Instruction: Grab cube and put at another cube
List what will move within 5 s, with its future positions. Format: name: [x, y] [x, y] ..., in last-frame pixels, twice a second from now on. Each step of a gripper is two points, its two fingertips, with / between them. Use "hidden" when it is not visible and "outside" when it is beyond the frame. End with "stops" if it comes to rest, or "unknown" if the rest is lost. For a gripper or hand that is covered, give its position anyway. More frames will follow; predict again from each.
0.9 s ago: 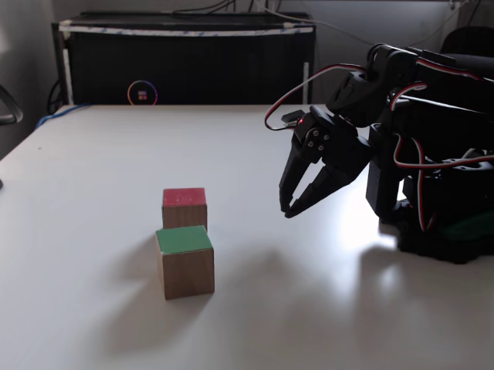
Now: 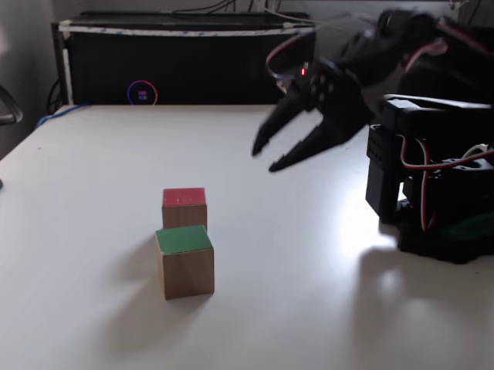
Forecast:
green-topped wooden cube: [186, 262] [186, 262] [186, 262] [186, 262] [186, 262] [186, 262] [187, 260] [187, 231] [189, 140] [187, 163] [187, 173]
gripper: [272, 174]/[261, 164] [264, 170]/[200, 139] [243, 188]/[162, 177] [230, 231]/[144, 235] [225, 266]/[145, 274] [221, 268]/[144, 275] [215, 272]/[160, 276] [206, 243]/[162, 240] [209, 154]/[170, 143] [205, 176]/[169, 169] [206, 187]/[167, 181]

